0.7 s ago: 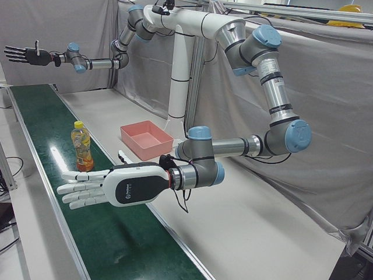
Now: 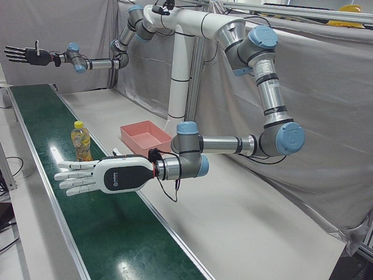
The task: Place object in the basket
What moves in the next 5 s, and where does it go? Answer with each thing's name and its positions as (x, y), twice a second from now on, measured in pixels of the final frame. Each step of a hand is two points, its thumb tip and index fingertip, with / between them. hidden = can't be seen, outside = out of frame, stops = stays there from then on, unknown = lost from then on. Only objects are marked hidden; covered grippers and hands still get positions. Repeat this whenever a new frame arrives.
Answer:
yellow-capped drink bottle: (82, 147) (82, 147) (82, 147) (82, 146) (83, 144) (84, 140) (101, 126) (120, 120) (138, 121) (138, 126) (137, 131)
right robot hand: (115, 149)/(58, 164) (109, 147)/(57, 160) (103, 145)/(56, 156) (98, 137)/(50, 147) (94, 130)/(55, 138) (90, 125)/(67, 130) (106, 113)/(88, 116) (124, 109)/(108, 112) (141, 111)/(127, 115) (144, 112)/(125, 116) (145, 113)/(121, 118)

